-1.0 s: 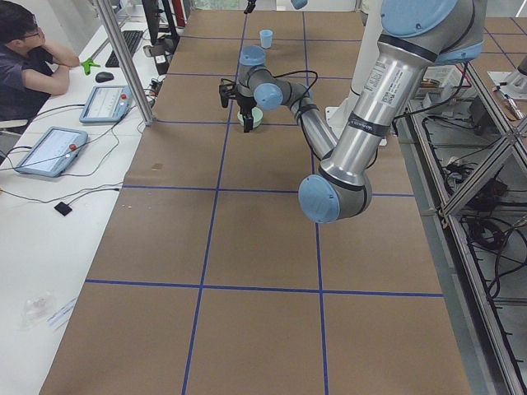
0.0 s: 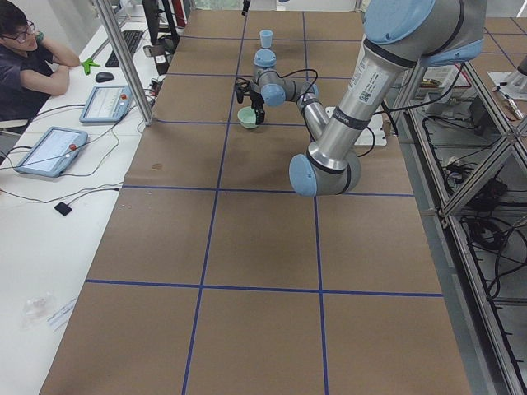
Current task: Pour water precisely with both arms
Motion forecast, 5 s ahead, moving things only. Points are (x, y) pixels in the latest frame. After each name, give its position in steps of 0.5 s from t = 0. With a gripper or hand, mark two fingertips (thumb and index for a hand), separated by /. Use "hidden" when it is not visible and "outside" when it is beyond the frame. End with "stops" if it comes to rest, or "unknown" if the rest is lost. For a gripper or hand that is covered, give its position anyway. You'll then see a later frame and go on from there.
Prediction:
pale green bowl: (249, 118) (249, 118) (249, 118) (249, 118) (248, 116) (247, 113) (243, 117) (236, 139) (233, 172) (233, 206) (233, 223)
person's raised hand: (35, 35)/(29, 29) (33, 32)/(26, 23) (32, 29)/(24, 18) (32, 28)/(24, 18) stops
robot's left gripper: (260, 125)/(256, 111) (258, 126)/(255, 112) (255, 128)/(253, 116) (253, 130)/(251, 122) (253, 129)/(252, 125) (252, 125)/(252, 124) (246, 119)/(246, 119) (239, 136)/(239, 135) (234, 178)/(234, 177) (231, 224)/(231, 223) (229, 254)/(229, 253)

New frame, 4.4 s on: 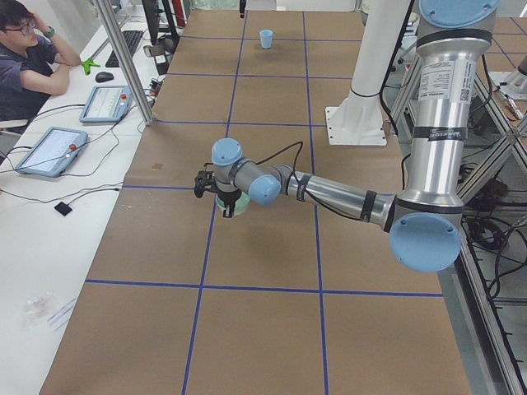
pale green bowl: (233, 202) (233, 218) (234, 235) (234, 251) stops
robot's left gripper: (231, 213)/(231, 212) (229, 248)/(229, 247) (230, 260)/(230, 259) (231, 264)/(231, 264) (230, 268)/(231, 266) (226, 271)/(230, 254) (212, 254)/(218, 230) (201, 237)/(210, 214) (198, 263)/(208, 236) (211, 281)/(220, 253) (212, 283)/(220, 254)
robot's right gripper: (245, 19)/(246, 9) (243, 19)/(245, 9) (243, 19)/(244, 9) (243, 19)/(245, 9) (243, 19)/(245, 9) (244, 19)/(245, 9) (246, 16)/(247, 6) (253, 11)/(252, 2) (264, 9)/(264, 2) (268, 9)/(269, 2) (268, 9)/(269, 2)

